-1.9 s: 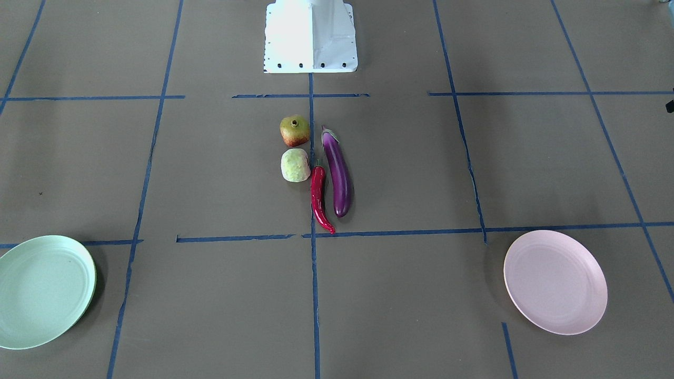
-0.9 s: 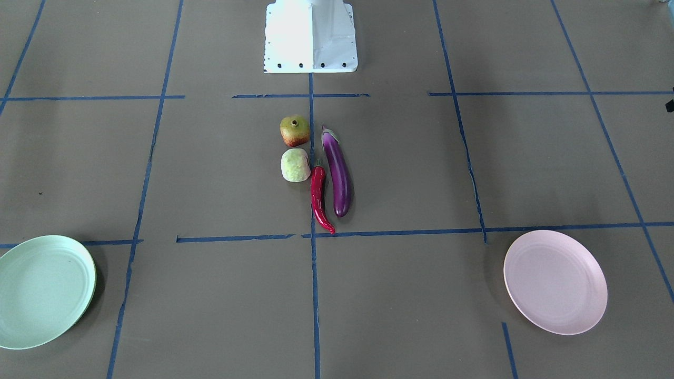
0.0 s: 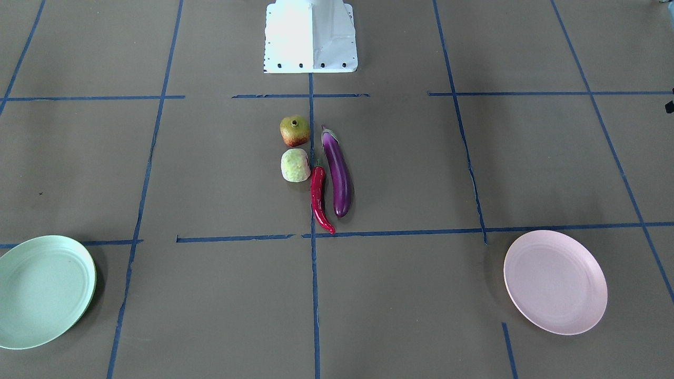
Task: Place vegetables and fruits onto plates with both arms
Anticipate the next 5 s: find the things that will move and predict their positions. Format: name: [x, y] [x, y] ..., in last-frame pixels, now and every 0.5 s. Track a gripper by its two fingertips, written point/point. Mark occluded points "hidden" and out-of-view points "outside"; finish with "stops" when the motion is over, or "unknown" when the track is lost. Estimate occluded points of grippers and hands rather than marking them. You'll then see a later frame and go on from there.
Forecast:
pale green peach: [296, 165] [296, 165] [296, 165] [296, 165] [291, 166] [272, 168] [190, 201] [76, 255] [22, 286] [7, 289] [12, 277]
purple eggplant: [337, 173] [337, 173] [337, 173] [337, 173] [337, 173] [337, 173] [337, 173] [337, 173] [337, 173] [348, 182] [365, 197]
robot's left gripper: outside/[662, 115] outside/[663, 114] outside/[663, 115] outside/[663, 115] outside/[663, 115] outside/[641, 124] [563, 151]/[532, 145] [417, 155]/[384, 151] [348, 155]/[315, 152] [338, 152]/[314, 151] [334, 158]/[322, 157]
robot's right gripper: outside [96, 144]/[59, 155] [242, 151]/[206, 156] [309, 162]/[273, 162] [311, 167]/[276, 166] [303, 170]/[277, 169] [220, 194]/[191, 196] [69, 263]/[32, 269] [28, 280]/outside [46, 278]/outside [65, 271]/[12, 281]

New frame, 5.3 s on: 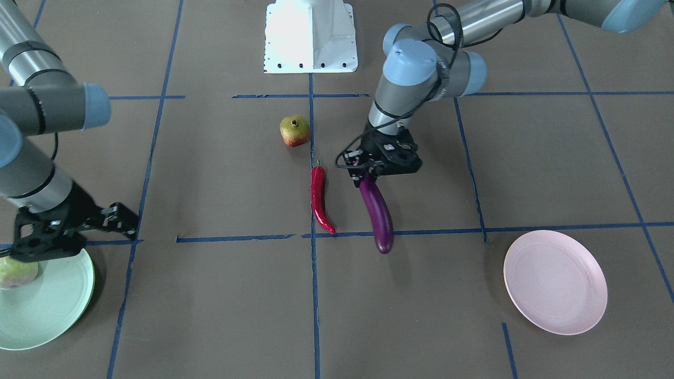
red-yellow pomegranate: [295, 131] [295, 131] [295, 131] [295, 131] [292, 133] [279, 141] [203, 183] [112, 234] [59, 264] [51, 273] [50, 281]
purple eggplant: [376, 207] [465, 254] [553, 301] [572, 317] [563, 319] stops
red chili pepper: [319, 198] [319, 198] [319, 198] [319, 198] [319, 198] [319, 198] [318, 199] [317, 200] [332, 217] [408, 251] [508, 284]
robot's left gripper: [367, 185]/[354, 186] [486, 244]/[474, 245] [559, 280]/[546, 281] [580, 294]/[549, 295] [571, 291]/[529, 295] [437, 233]/[400, 233] [341, 184]/[305, 181] [318, 183]/[289, 180] [315, 200]/[305, 199] [410, 241]/[399, 241] [536, 281]/[524, 282]
robot's right gripper: [135, 236]/[90, 242] [258, 151]/[222, 154] [297, 120]/[263, 125] [309, 121]/[274, 126] [314, 129]/[281, 133] [303, 137]/[273, 140] [207, 189]/[172, 193] [111, 244]/[69, 250] [83, 259]/[42, 264] [69, 265]/[19, 271] [69, 258]/[19, 265]

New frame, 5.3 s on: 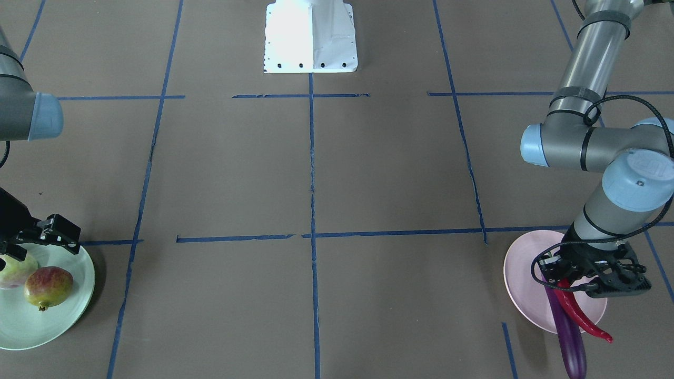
red chili pepper: [575, 306] [533, 305] [538, 299] stops
robot's left gripper: [556, 287]/[544, 288] [562, 286]/[522, 287] [581, 286]/[536, 283] outside/[634, 254] outside outside outside/[667, 127] outside/[661, 115] outside/[661, 114] outside/[661, 113] outside/[657, 108]
robot's right gripper: [76, 250]/[27, 256] [81, 243]/[32, 249] [72, 233]/[25, 239] outside outside outside outside outside outside stops

